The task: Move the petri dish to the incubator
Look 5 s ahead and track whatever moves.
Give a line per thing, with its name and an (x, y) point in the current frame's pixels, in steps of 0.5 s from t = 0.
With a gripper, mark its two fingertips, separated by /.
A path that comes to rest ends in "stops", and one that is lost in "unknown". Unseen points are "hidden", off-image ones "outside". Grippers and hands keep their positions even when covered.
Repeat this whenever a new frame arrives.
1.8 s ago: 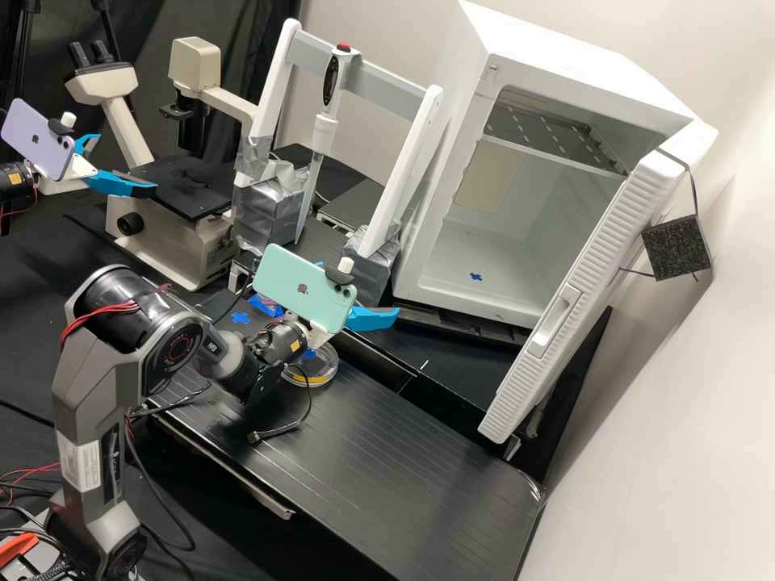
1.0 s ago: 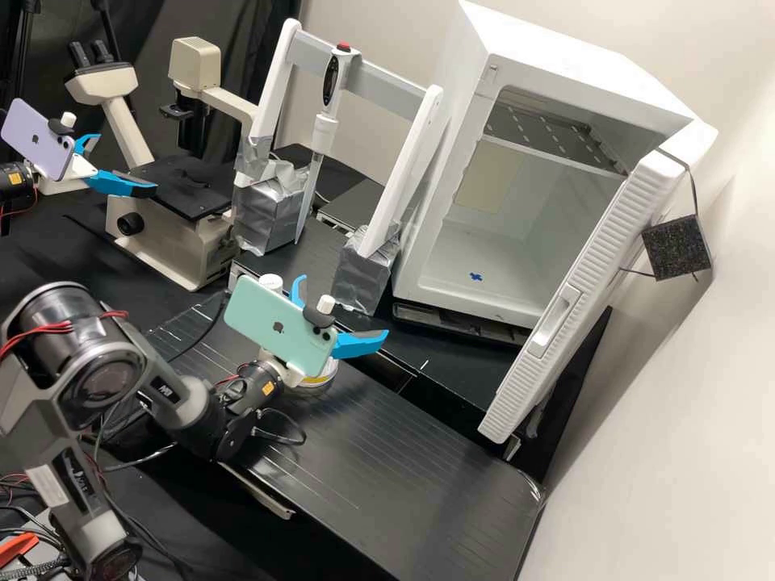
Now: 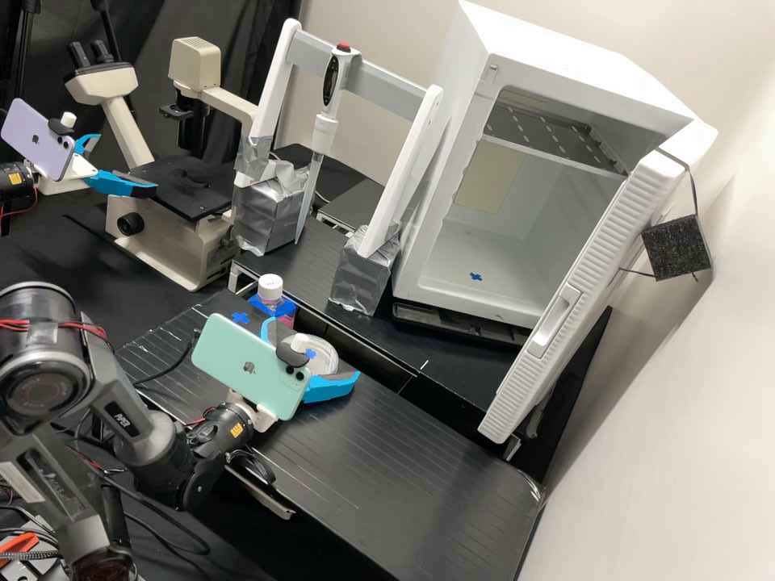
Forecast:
clear petri dish with lid: (310, 362) (310, 362) (310, 361) (309, 360) (309, 360) (312, 363) (340, 365) (354, 377) stops
robot's right gripper: (355, 379)/(272, 324) (355, 380)/(270, 331) (349, 370)/(280, 333) (348, 370)/(279, 333) (347, 371)/(278, 334) (348, 377)/(281, 333) (375, 382)/(310, 331) (392, 405)/(335, 347) (389, 408)/(329, 354) (392, 415)/(315, 351) (389, 413)/(310, 353)

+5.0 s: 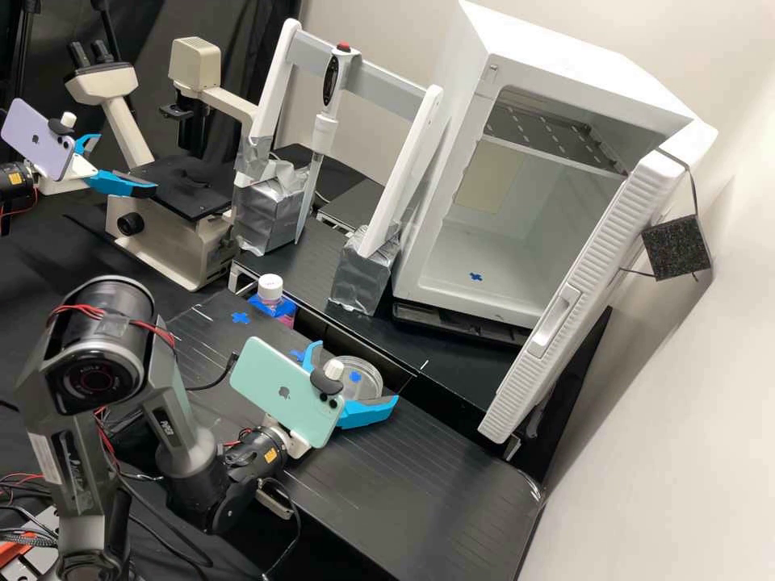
clear petri dish with lid: (352, 382) (352, 381) (352, 380) (351, 379) (362, 373) (421, 352) (461, 289) (486, 280) (486, 282) stops
robot's right gripper: (389, 413)/(310, 353) (382, 402)/(319, 356) (382, 402)/(319, 356) (383, 402)/(319, 357) (393, 394)/(332, 343) (450, 382)/(391, 324) (497, 304)/(437, 252) (529, 296)/(475, 250) (527, 286)/(472, 249) (526, 295)/(456, 250) (518, 298)/(447, 253)

